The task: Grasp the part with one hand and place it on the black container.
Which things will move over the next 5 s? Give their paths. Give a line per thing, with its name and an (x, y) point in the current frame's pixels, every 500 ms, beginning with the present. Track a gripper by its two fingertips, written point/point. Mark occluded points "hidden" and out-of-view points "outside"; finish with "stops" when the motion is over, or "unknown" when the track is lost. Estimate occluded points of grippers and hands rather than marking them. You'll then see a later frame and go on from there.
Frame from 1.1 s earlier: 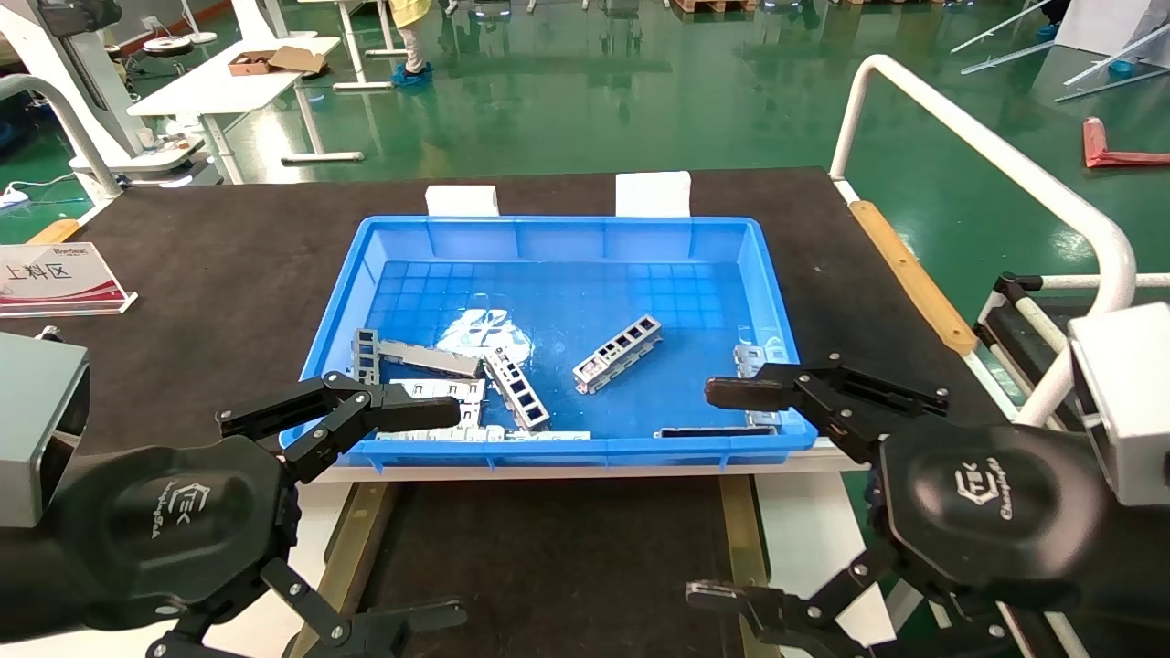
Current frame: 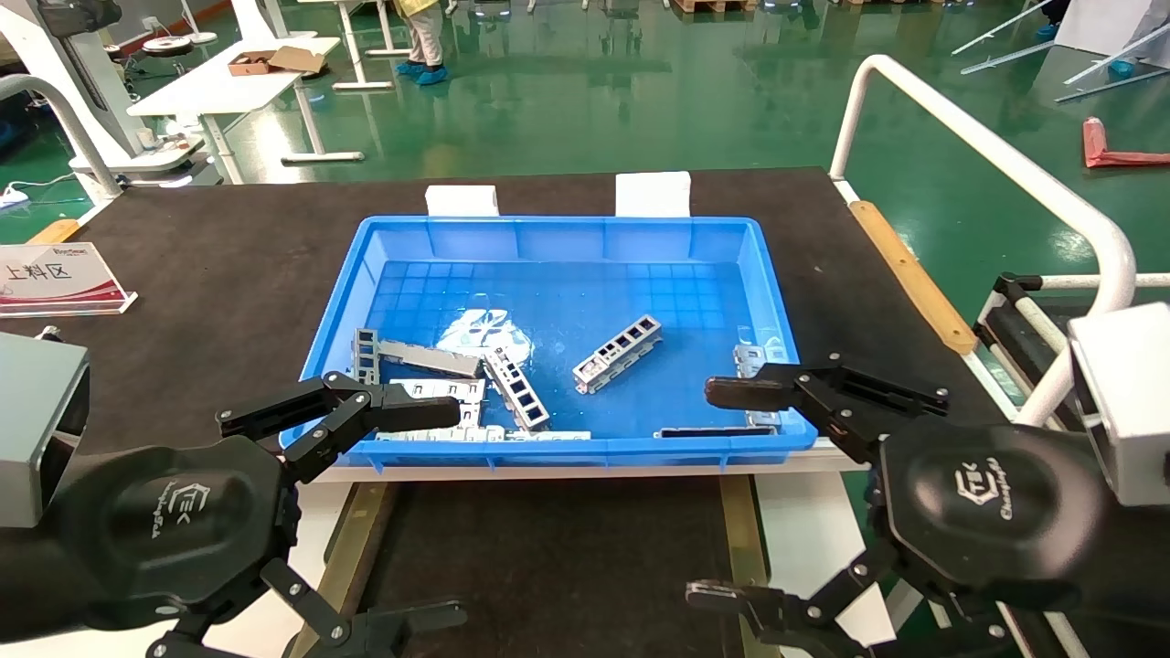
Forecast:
gray slotted metal part: (618, 353) (618, 353) (618, 353) (618, 353) (618, 353) (618, 353) (618, 353) (618, 353) (619, 353) (639, 325) (671, 310)
robot's left gripper: (390, 590)/(400, 420) (395, 592)/(405, 422) (457, 544)/(450, 401) (537, 444)/(509, 353) (599, 377)/(562, 314) (631, 368)/(590, 317) (620, 377)/(577, 333) (615, 377)/(575, 340) (610, 372)/(586, 350) (619, 347)/(609, 338) (642, 320)/(633, 309)
robot's right gripper: (714, 566)/(723, 410) (714, 566)/(723, 410) (714, 566)/(723, 410) (714, 566)/(723, 410) (714, 566)/(723, 410) (714, 566)/(723, 410) (714, 565)/(723, 411) (707, 554)/(716, 417) (692, 521)/(699, 439) (687, 490)/(689, 465) (687, 481)/(687, 473)

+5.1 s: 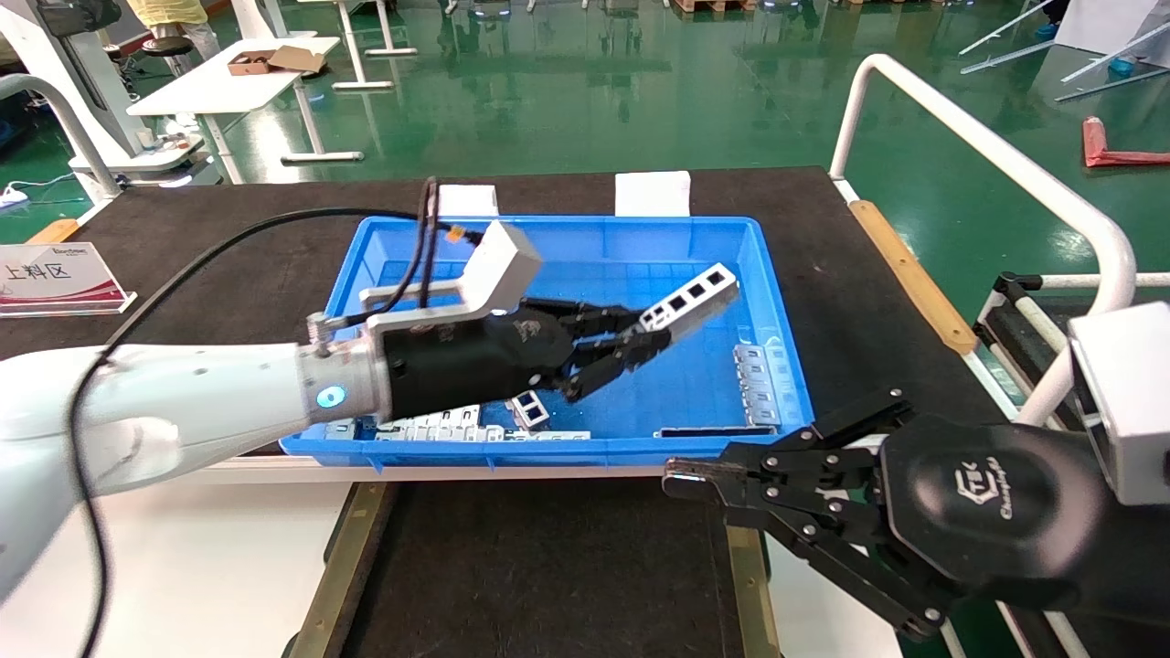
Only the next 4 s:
gray slotted metal part: (680, 309) (649, 477) (620, 604) (602, 562) (584, 535) (584, 537) (589, 544) stops
robot's left gripper: (638, 334)/(629, 322) (605, 489)/(598, 474) (584, 618)/(575, 606) (587, 584)/(576, 580) (578, 557)/(567, 557) (579, 557)/(568, 559) (581, 565)/(567, 568) (592, 558)/(562, 559) (600, 581)/(550, 564)
robot's right gripper: (687, 481)/(687, 473) (687, 481)/(687, 473) (687, 481)/(687, 473) (687, 481)/(687, 473) (687, 481)/(687, 473) (687, 481)/(687, 473) (686, 486)/(688, 469) (689, 512)/(695, 446) (703, 548)/(712, 421)

